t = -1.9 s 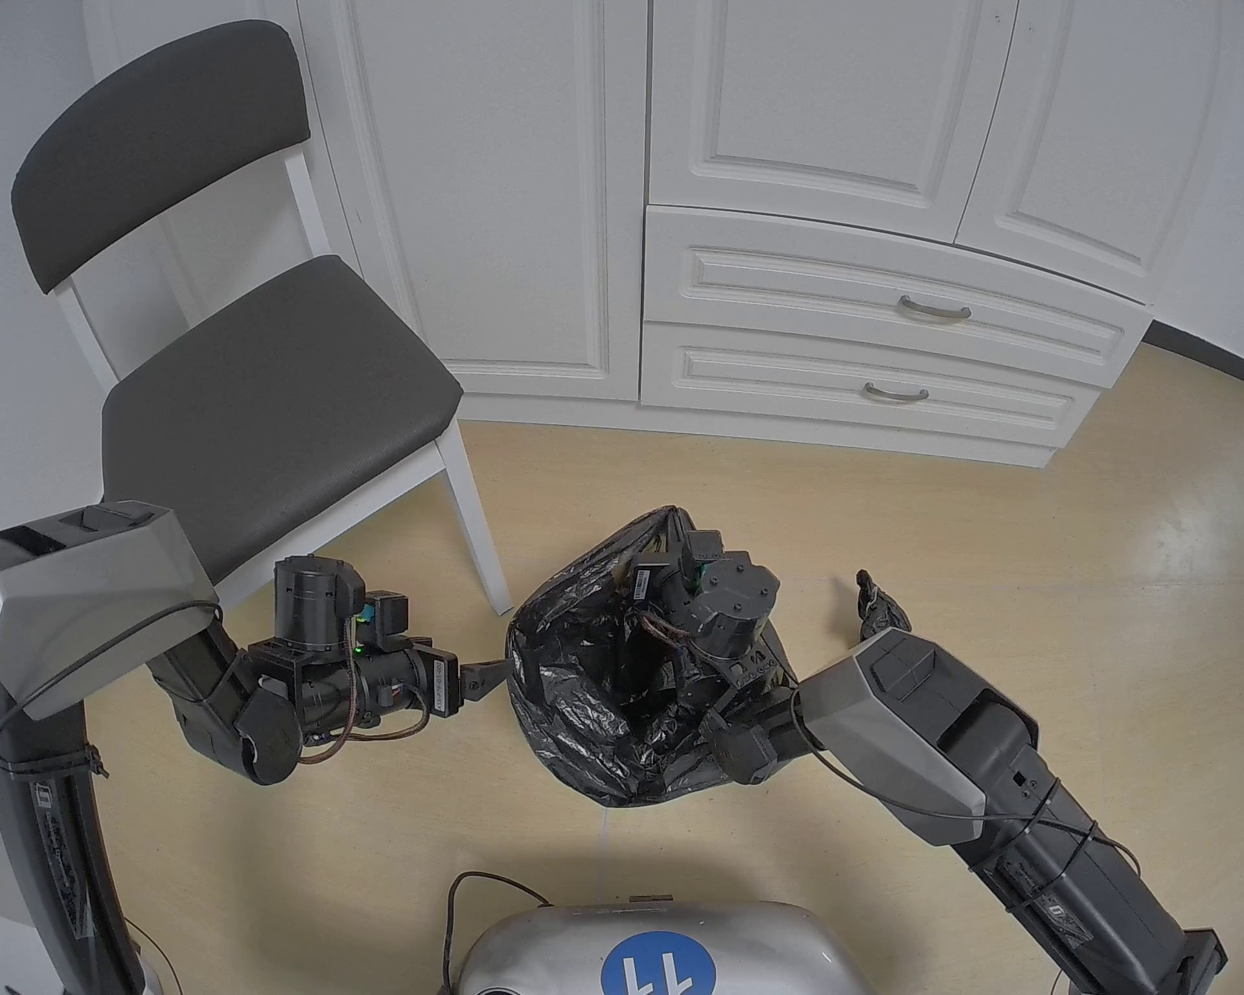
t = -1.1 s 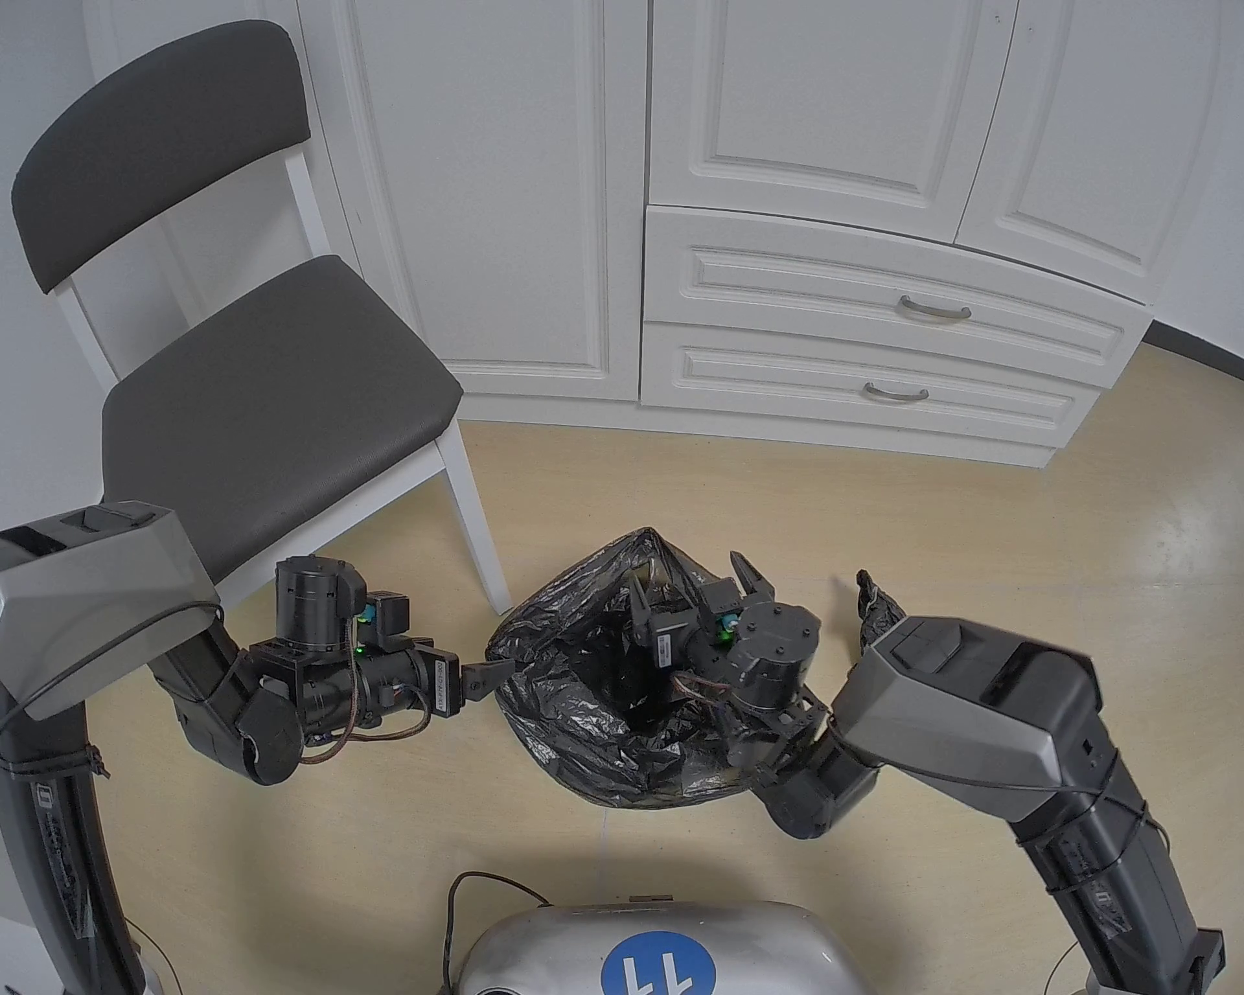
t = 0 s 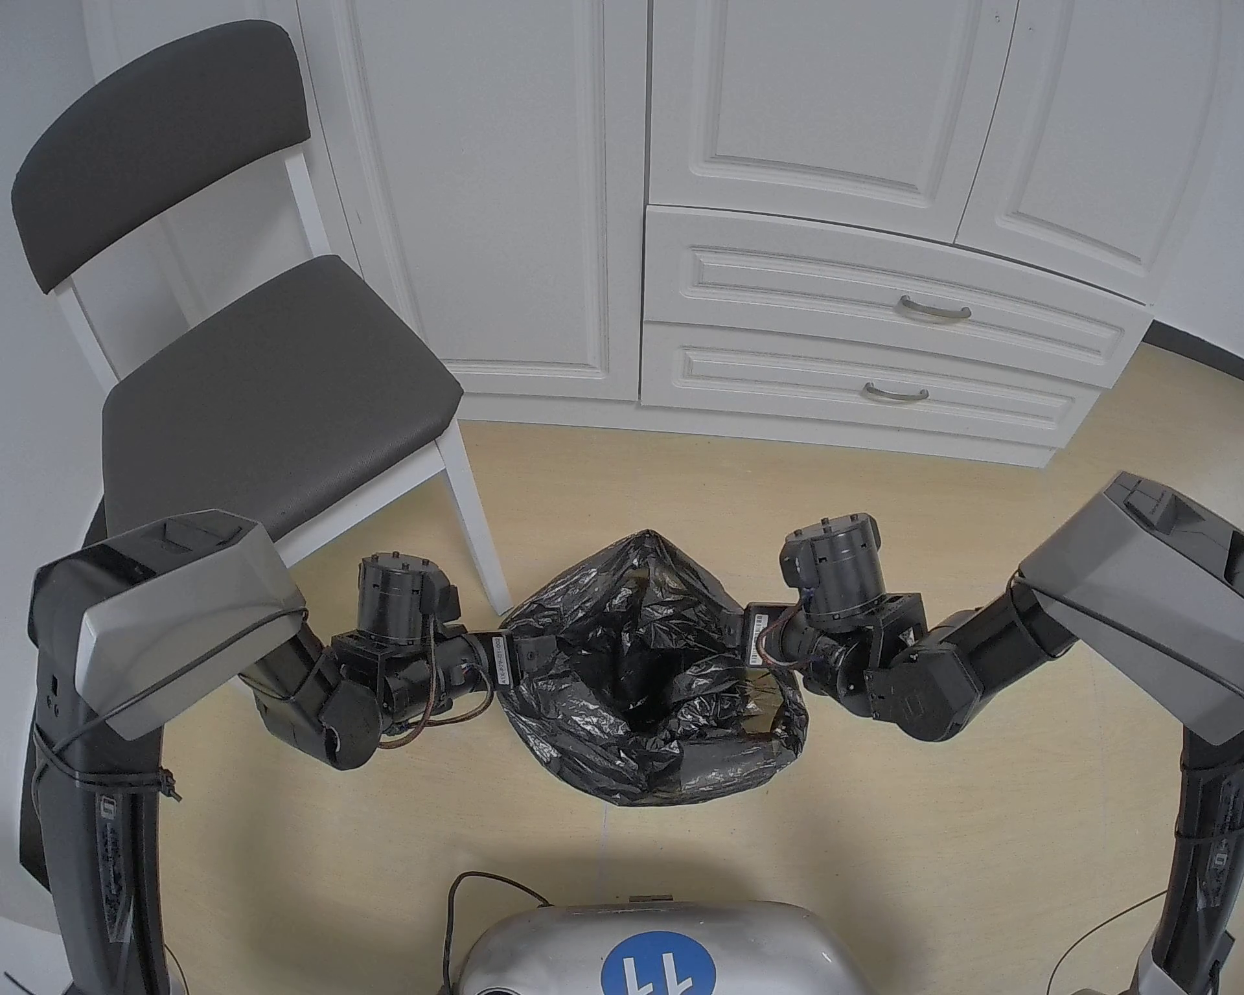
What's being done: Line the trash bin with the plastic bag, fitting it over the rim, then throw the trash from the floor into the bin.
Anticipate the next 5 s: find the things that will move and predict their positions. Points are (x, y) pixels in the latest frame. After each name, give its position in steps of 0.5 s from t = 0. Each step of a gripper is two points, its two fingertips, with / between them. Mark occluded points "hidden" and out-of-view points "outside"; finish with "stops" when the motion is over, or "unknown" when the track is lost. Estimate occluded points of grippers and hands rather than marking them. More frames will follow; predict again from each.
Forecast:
black plastic bag: (649, 674) (645, 674) (645, 678) (647, 682) (643, 690) (632, 698) (591, 711) (610, 721) (626, 729) stops
round trash bin: (640, 703) (640, 703) (640, 703) (640, 703) (634, 703) (624, 707) (593, 721) (610, 729) (624, 735) stops
robot's left gripper: (469, 642)/(550, 639) (450, 611)/(527, 592) (446, 598)/(523, 575) (443, 604)/(519, 583) (436, 609)/(512, 587) (432, 601)/(514, 591) (434, 617)/(518, 629) (451, 644)/(535, 661) (468, 673)/(554, 697) (451, 667)/(537, 686) (422, 667)/(507, 686)
robot's right gripper: (729, 615)/(823, 617) (744, 627)/(835, 628) (758, 625)/(845, 629) (778, 606)/(857, 618) (768, 644)/(846, 652) (747, 681)/(828, 683) (701, 729)/(787, 722) (759, 762)/(843, 734) (793, 736)/(880, 705) (789, 685)/(881, 659) (785, 686)/(879, 658)

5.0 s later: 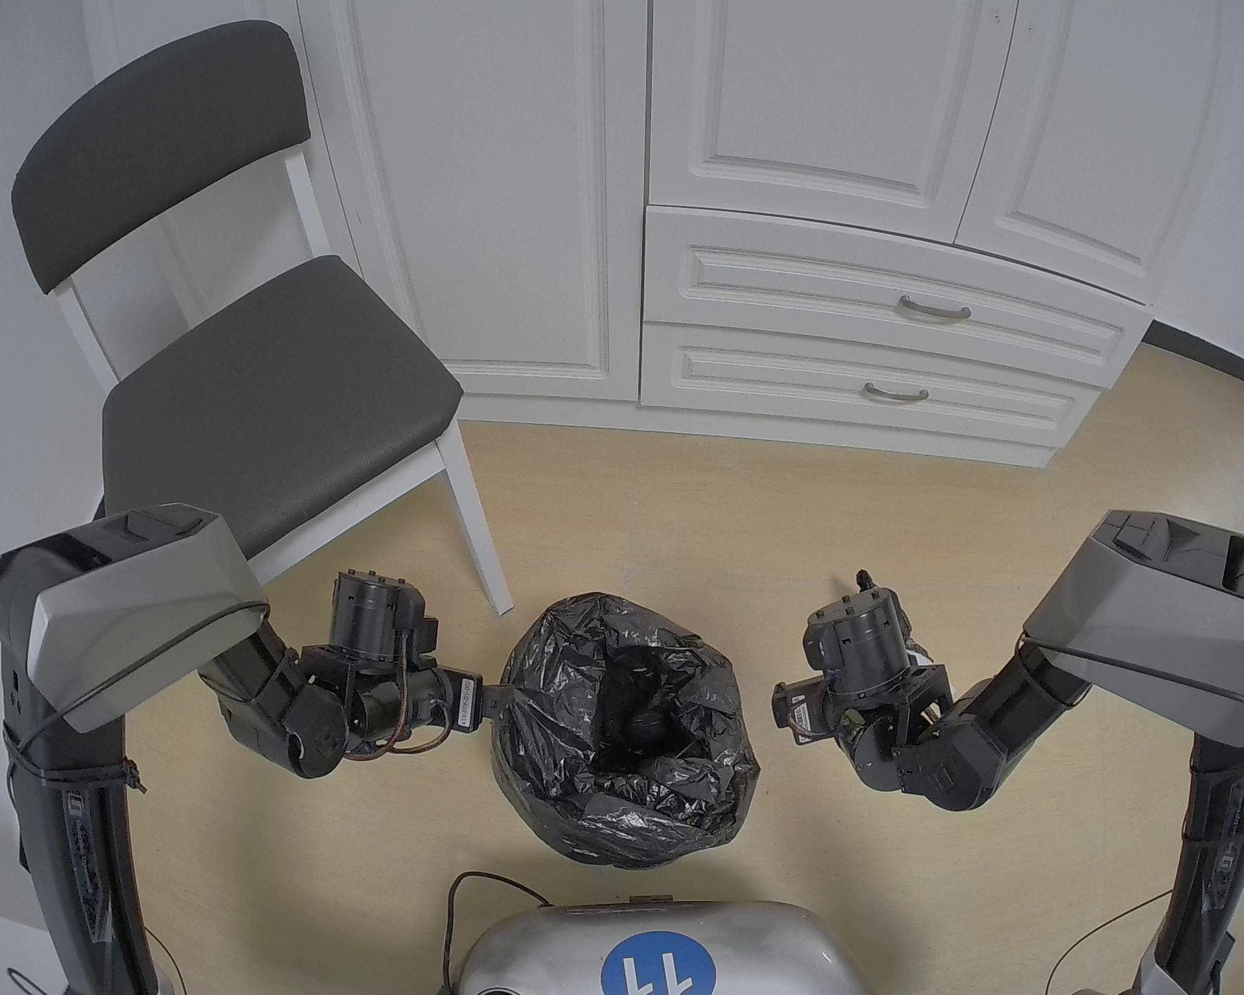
black plastic bag: (624, 731) (623, 730) (623, 729) (620, 729) (613, 727) (607, 728) (601, 731) (594, 738) (592, 745) stops
round trash bin: (624, 735) (623, 735) (623, 735) (621, 734) (614, 733) (609, 733) (603, 738) (597, 745) (594, 750) stops
robot's left gripper: (422, 667)/(507, 686) (411, 663)/(493, 678) (439, 666)/(522, 683) (421, 668)/(501, 680) (423, 685)/(500, 695) (427, 677)/(505, 685) (464, 634)/(547, 634) (453, 638)/(536, 638) (434, 653)/(517, 665) (450, 685)/(535, 714) (415, 676)/(498, 704)
robot's right gripper: (785, 686)/(879, 658) (771, 693)/(866, 663) (759, 706)/(854, 675) (752, 722)/(845, 689) (741, 732)/(833, 699) (740, 738)/(832, 705) (739, 751)/(829, 716) (702, 796)/(791, 756) (686, 811)/(774, 771) (701, 822)/(788, 776) (738, 786)/(827, 738)

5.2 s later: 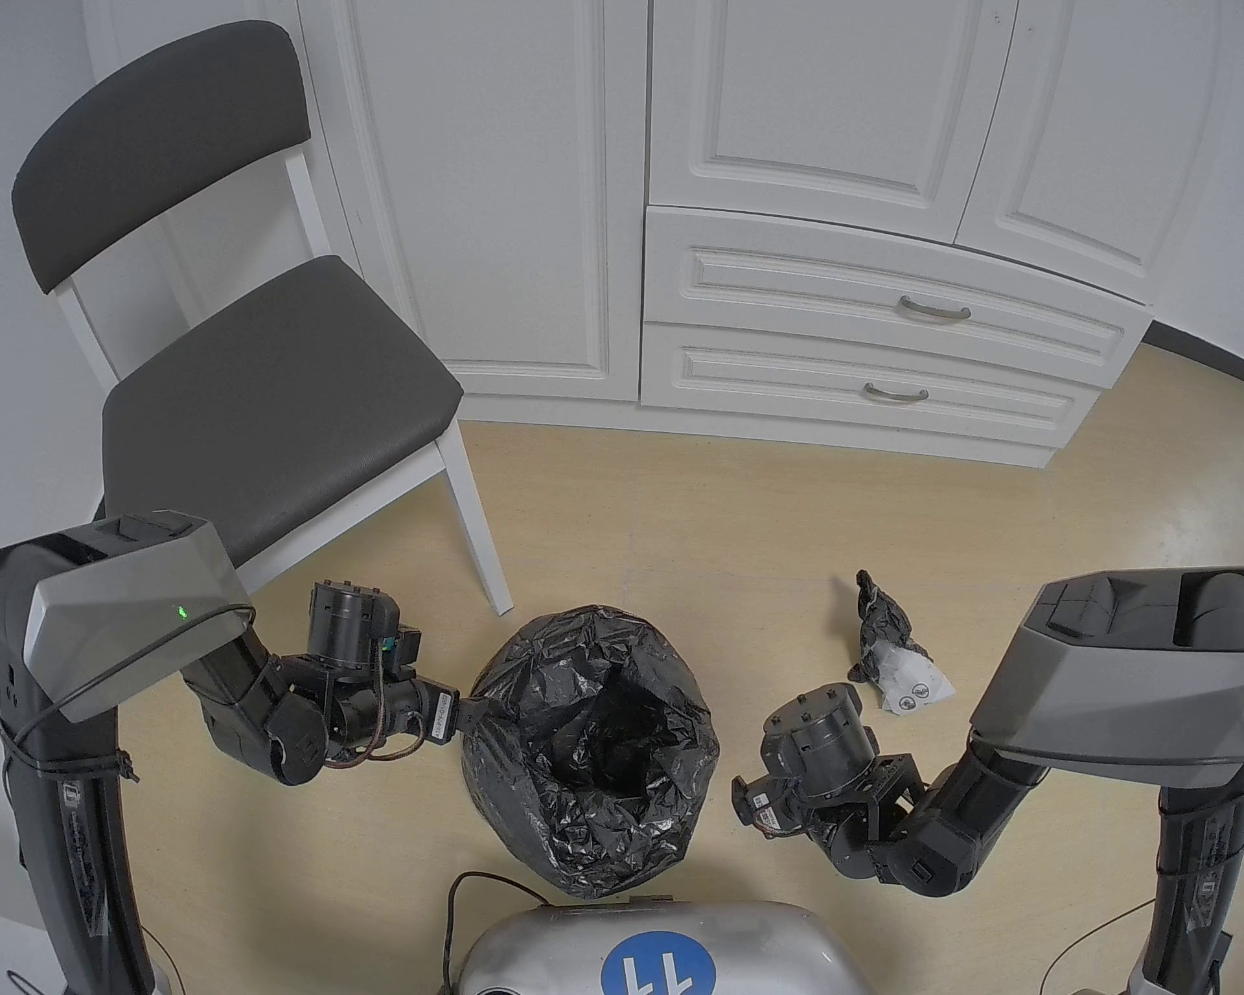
robot's left gripper: (401, 671)/(483, 700) (389, 674)/(469, 701) (387, 682)/(465, 709) (396, 690)/(473, 707) (415, 648)/(492, 643) (419, 640)/(497, 631) (409, 617)/(491, 610) stops
robot's right gripper: (742, 779)/(832, 731) (756, 766)/(845, 720) (769, 756)/(856, 714) (768, 752)/(854, 713) (748, 750)/(834, 713) (706, 769)/(794, 736) (656, 808)/(745, 773) (725, 858)/(801, 798) (737, 724)/(825, 678) (644, 701)/(739, 674) (640, 707)/(732, 684)

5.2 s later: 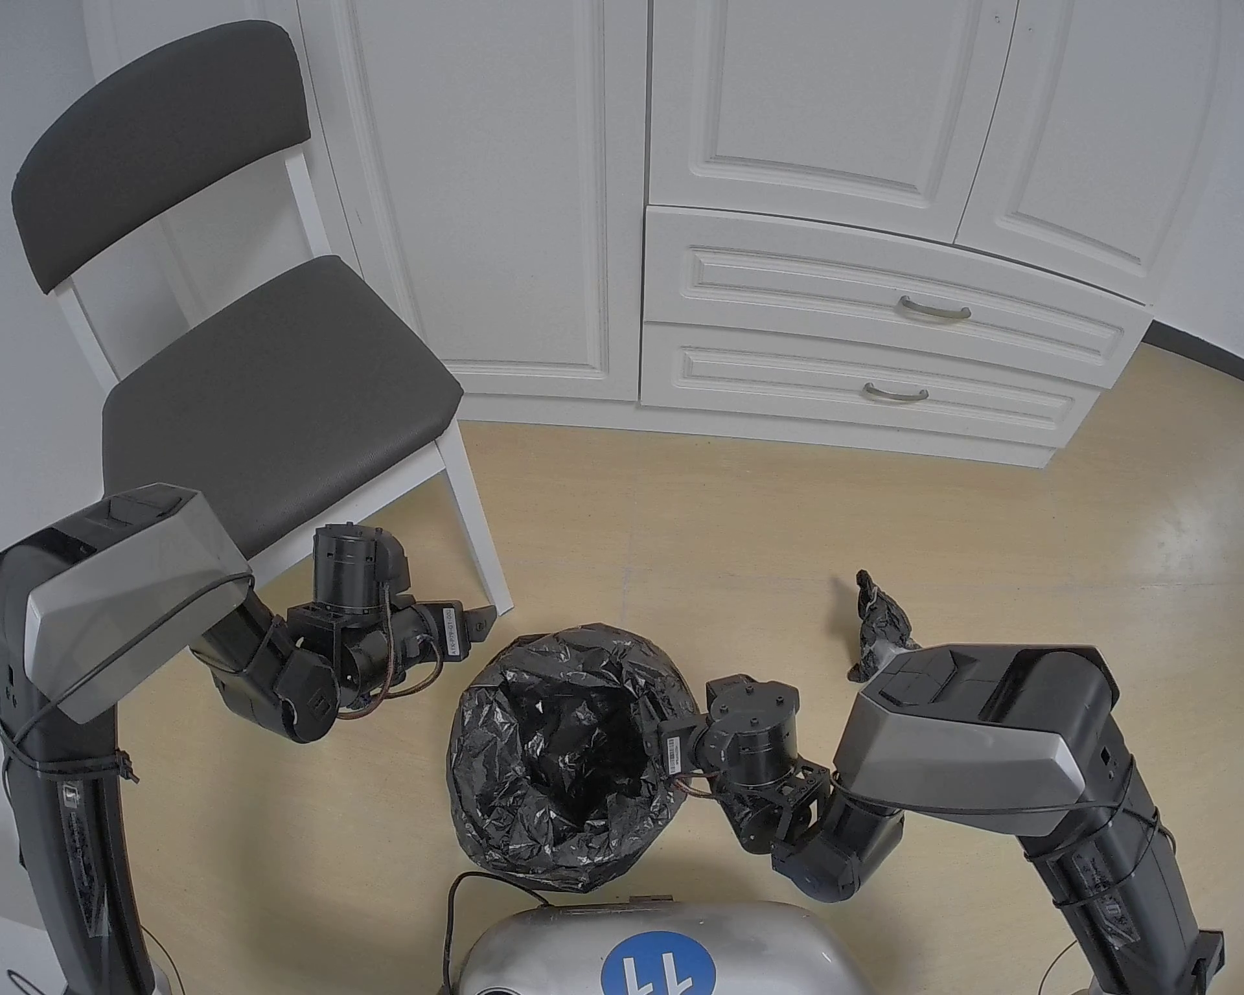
robot's right gripper: (647, 699)/(739, 679) (663, 675)/(754, 658) (684, 655)/(775, 641) (690, 656)/(780, 643) (685, 656)/(778, 641) (693, 652)/(785, 637) (707, 658)/(794, 645) (695, 644)/(784, 634) (688, 663)/(775, 651) (691, 669)/(778, 656) (692, 697)/(783, 673)

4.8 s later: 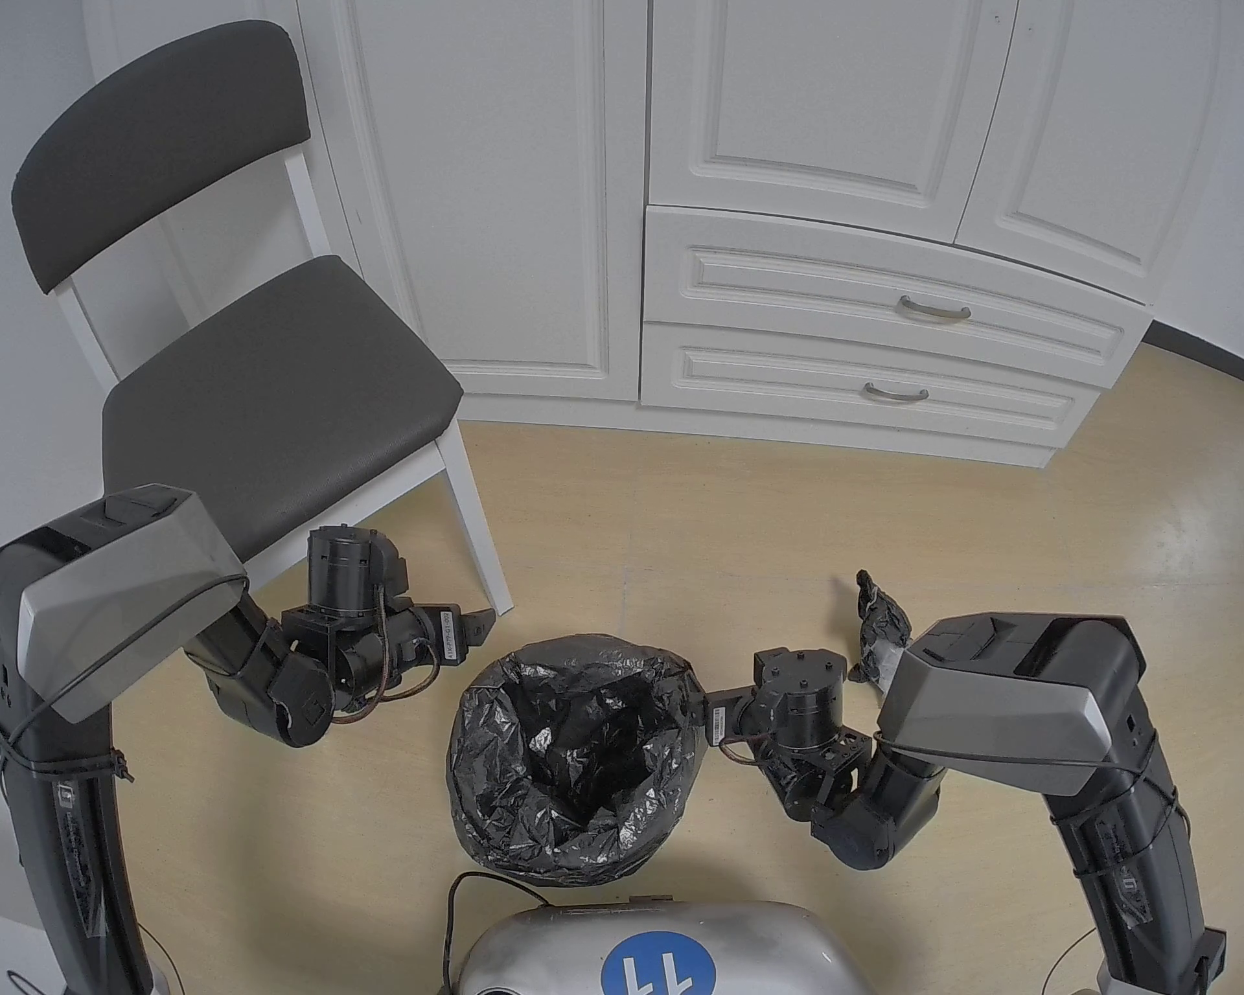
robot's left gripper: (405, 612)/(489, 613) (411, 623)/(495, 633) (424, 676)/(506, 713) (448, 697)/(532, 735) (428, 701)/(509, 733) (400, 693)/(479, 724) (443, 709)/(523, 747) (451, 740)/(529, 782) (432, 736)/(505, 789) (409, 693)/(487, 748) (399, 658)/(482, 715)
robot's right gripper: (692, 675)/(780, 659) (705, 719)/(797, 676) (723, 720)/(821, 666) (721, 722)/(819, 666) (720, 726)/(818, 669) (723, 726)/(820, 671) (722, 724)/(820, 669) (724, 729)/(820, 674) (732, 721)/(829, 663) (785, 695)/(879, 642) (799, 717)/(898, 654)

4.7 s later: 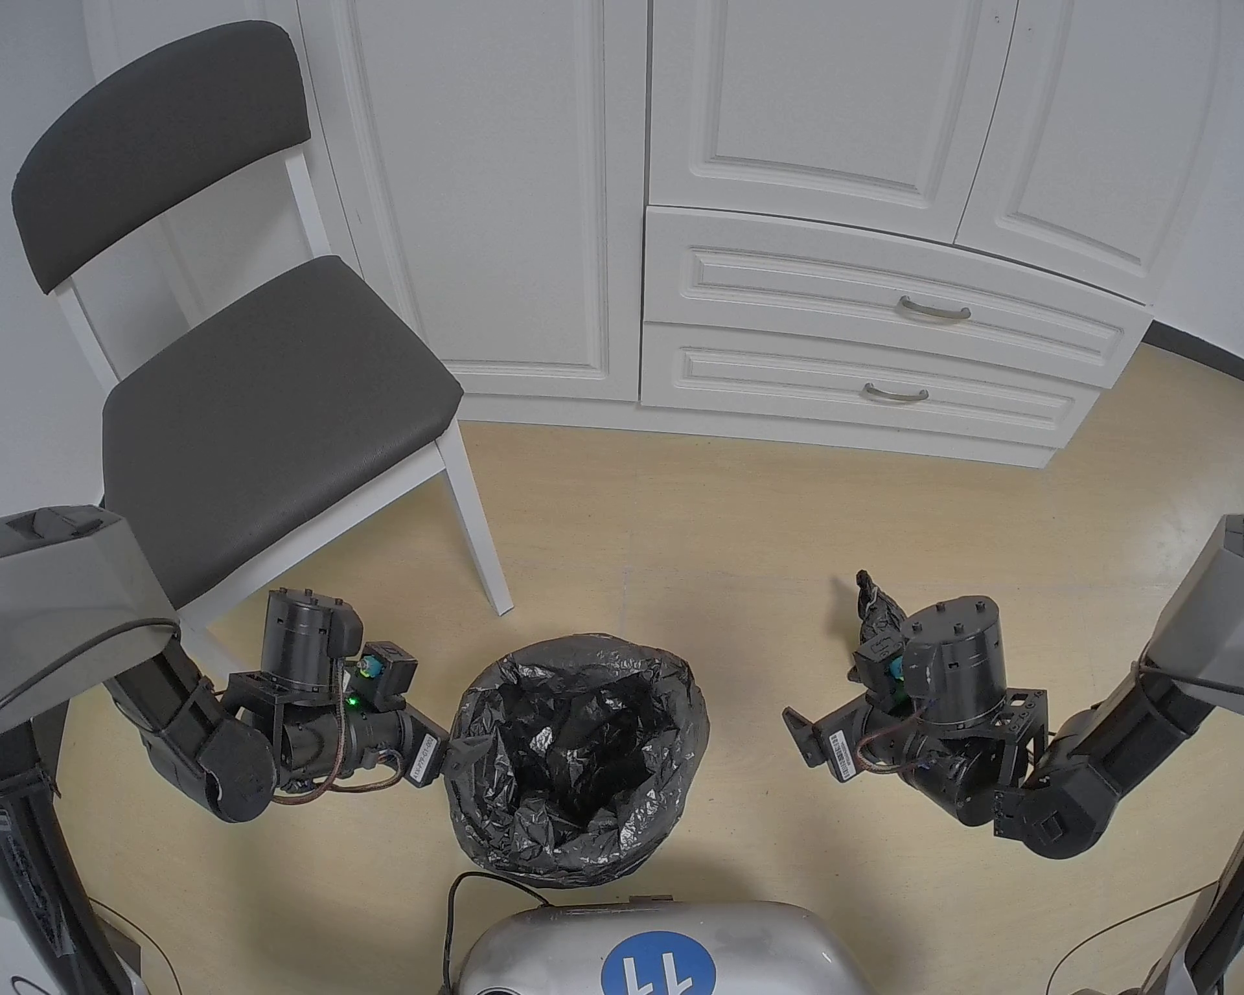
black plastic bag: (575, 760) (575, 760) (575, 760) (575, 760) (575, 760) (576, 760) (577, 761) (574, 772) (576, 787) stops
round trash bin: (575, 764) (575, 764) (575, 764) (575, 764) (575, 764) (576, 764) (577, 765) (575, 775) (578, 789) stops
robot's left gripper: (406, 683)/(485, 738) (396, 641)/(482, 701) (362, 632)/(464, 671) (360, 703)/(467, 704) (416, 790)/(517, 802) (447, 781)/(543, 800) (441, 794)/(533, 811) (393, 809)/(483, 825) (363, 798)/(450, 821) (370, 765)/(454, 795) (397, 735)/(475, 779)
robot's right gripper: (792, 711)/(886, 654) (812, 720)/(916, 652) (929, 620)/(1038, 560) (1010, 597)/(1109, 552) (1036, 608)/(1130, 568) (1044, 607)/(1136, 567) (1041, 616)/(1132, 573) (1042, 617)/(1133, 573) (1045, 619)/(1135, 574) (1043, 622)/(1134, 576) (1039, 628)/(1130, 581)

